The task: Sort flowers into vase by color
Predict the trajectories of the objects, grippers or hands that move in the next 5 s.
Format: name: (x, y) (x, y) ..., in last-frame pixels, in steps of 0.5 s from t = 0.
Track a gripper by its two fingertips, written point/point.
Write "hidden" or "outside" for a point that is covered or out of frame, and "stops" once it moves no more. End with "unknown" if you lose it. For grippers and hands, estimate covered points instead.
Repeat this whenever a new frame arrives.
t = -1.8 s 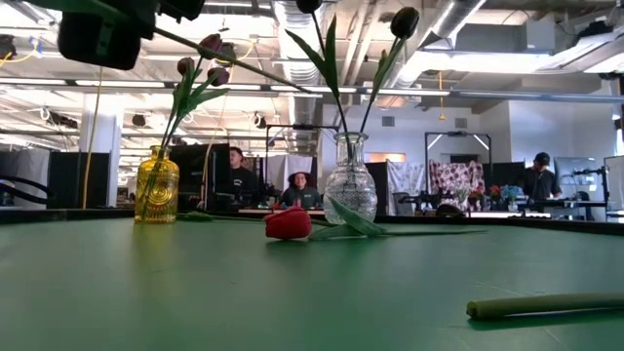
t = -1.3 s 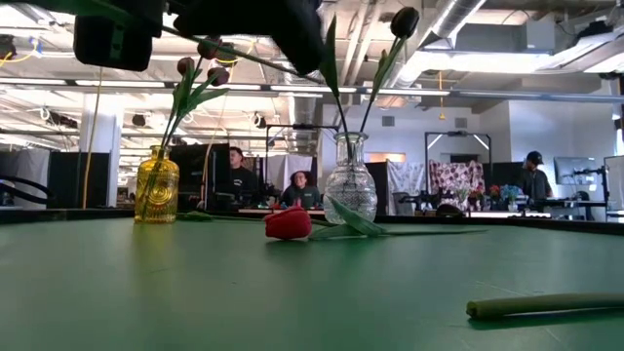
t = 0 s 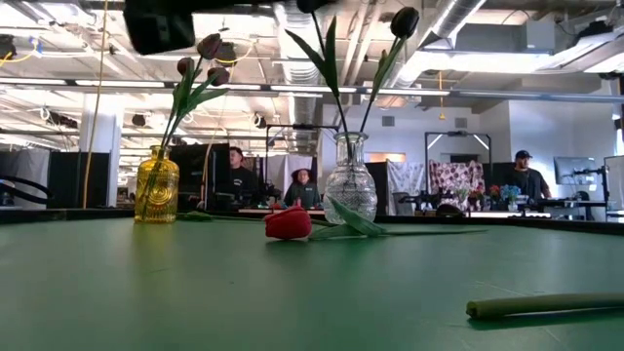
dark purple tulip: hidden (202, 94) (190, 237) (190, 239) (190, 242) hidden hidden hidden hidden hidden hidden
robot's left gripper: (189, 7)/outside outside (146, 7)/outside (144, 15)/outside (145, 12)/outside outside outside outside outside outside outside
robot's right gripper: (178, 5)/(178, 5) outside (197, 99)/(220, 121) (174, 247)/(203, 244) (198, 239)/(199, 239) (221, 29)/(222, 31) outside outside outside outside outside

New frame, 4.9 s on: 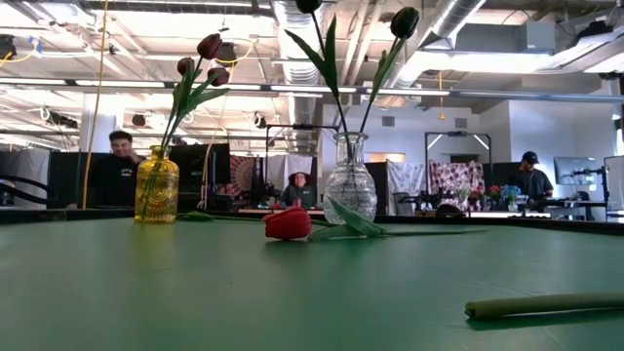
dark purple tulip: hidden (320, 12) (328, 20) (336, 28) (343, 36) (350, 47) (350, 54) (347, 54) (348, 54) (347, 58) (345, 60)
robot's left gripper: outside outside outside (337, 10)/(337, 10) (345, 21)/(345, 21) (352, 39)/(352, 39) (350, 55)/(350, 55) (349, 47)/(349, 47) (349, 49)/(349, 49) (348, 52)/(348, 52) (346, 50)/(346, 44)
robot's right gripper: outside outside outside outside/(422, 0) (426, 5)/(417, 20) (425, 7)/(415, 22) (430, 4)/(419, 20) stops

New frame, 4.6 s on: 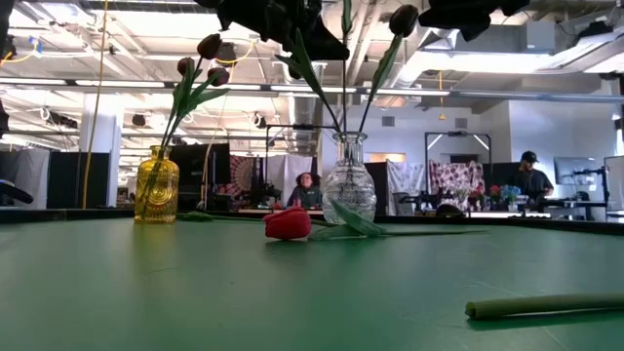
dark purple tulip: (346, 59) (345, 60) (337, 101) stops
red tulip: (356, 226) (356, 226) (356, 226) (356, 226) (356, 226) (356, 226) (356, 226) (366, 199) (415, 102) (514, 27) (548, 20)
robot's left gripper: (347, 53)/(347, 53) (346, 51)/(345, 43) (341, 47)/(340, 31) (337, 20)/(336, 4) outside outside outside outside outside outside outside
robot's right gripper: (429, 4)/(419, 22) (429, 4)/(419, 22) (429, 4)/(419, 22) (438, 24)/(427, 41) (429, 124)/(415, 131) (405, 207)/(395, 205) (401, 237)/(396, 234) (412, 230)/(411, 230) (423, 111)/(423, 111) outside outside

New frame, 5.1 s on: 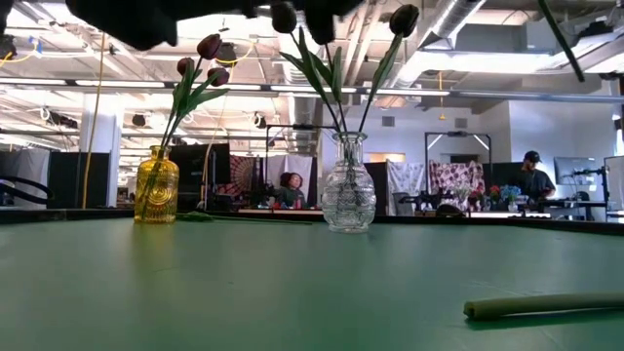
red tulip: (551, 20) (553, 21) (541, 23) (538, 24) (561, 24) hidden hidden hidden hidden hidden hidden
robot's right gripper: outside outside outside outside outside outside/(502, 9) outside/(512, 28) outside/(521, 22) outside/(529, 21) stops

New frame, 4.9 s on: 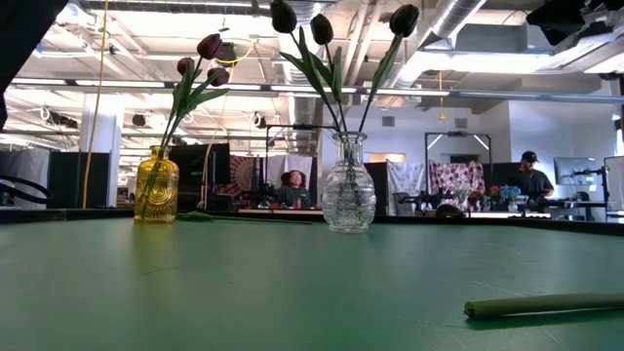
robot's left gripper: outside outside outside outside outside outside outside outside outside outside (199, 61)/(212, 62)
robot's right gripper: outside/(529, 21) outside/(529, 21) outside/(529, 22) outside/(529, 22) outside/(530, 25) outside/(531, 24) outside outside outside outside outside

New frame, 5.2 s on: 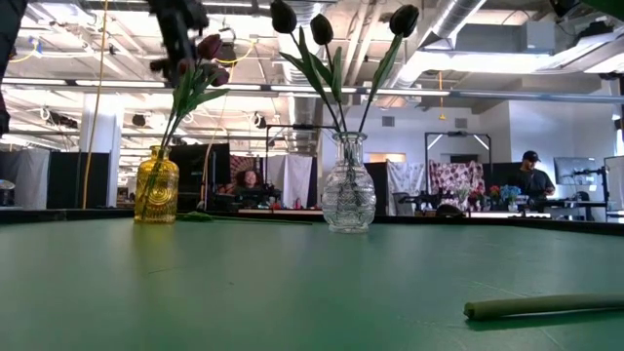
robot's left gripper: (188, 97)/(201, 99) (200, 142)/(214, 145) (231, 164)/(239, 168) (232, 157)/(238, 162) (222, 130)/(233, 134) (227, 167)/(236, 172) (222, 189)/(225, 193) (235, 209)/(228, 213) (250, 209)/(240, 213) (245, 207)/(236, 207) (235, 219)/(225, 220)

